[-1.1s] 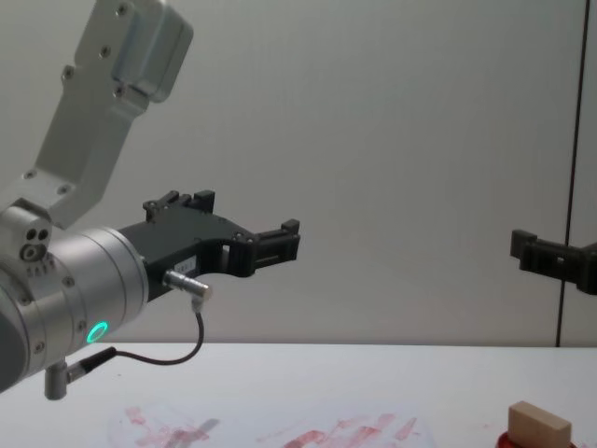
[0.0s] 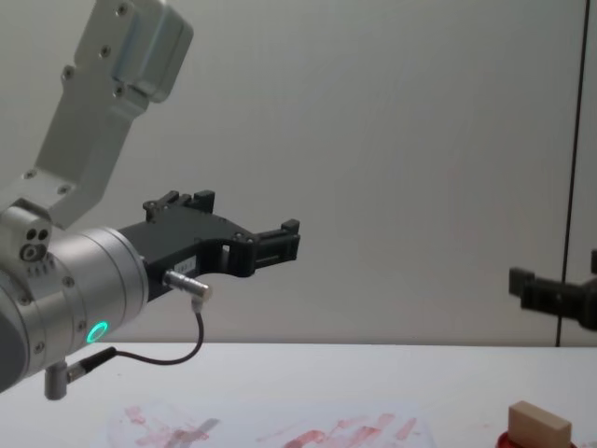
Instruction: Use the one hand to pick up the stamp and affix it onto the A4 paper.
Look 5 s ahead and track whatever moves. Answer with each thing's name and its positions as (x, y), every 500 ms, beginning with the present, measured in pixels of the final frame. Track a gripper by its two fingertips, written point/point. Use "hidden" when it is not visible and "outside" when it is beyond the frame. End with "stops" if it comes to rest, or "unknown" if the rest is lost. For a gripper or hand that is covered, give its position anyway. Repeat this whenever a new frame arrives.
wooden block stamp: (539, 429) (539, 429) (539, 429) (539, 429) (538, 426) (514, 400) (466, 387) (436, 415) (433, 439) hidden hidden
right gripper: (519, 281)/(595, 262) (516, 352)/(587, 325) (513, 403)/(576, 373) (520, 428)/(566, 403) (531, 428)/(554, 414) (512, 399)/(532, 386) (465, 385)/(486, 371) (435, 415)/(455, 400) (433, 440)/(452, 424) outside outside

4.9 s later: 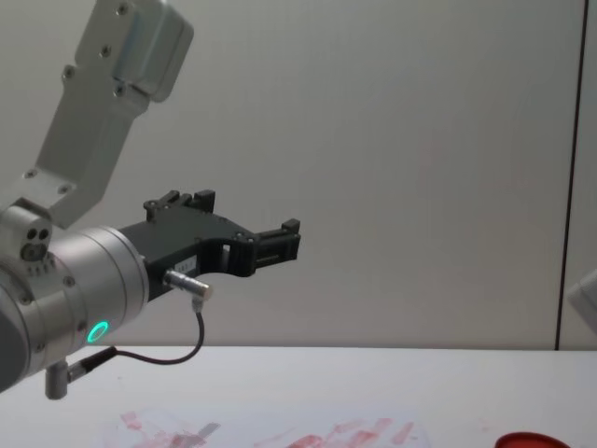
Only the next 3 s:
wooden block stamp: hidden hidden (464, 397) (504, 360) (533, 389) (530, 415) (528, 427)
right gripper: outside outside (464, 399)/(485, 383) (504, 359)/(525, 346) (532, 390)/(552, 376) (529, 418)/(548, 403) (512, 425)/(550, 398)

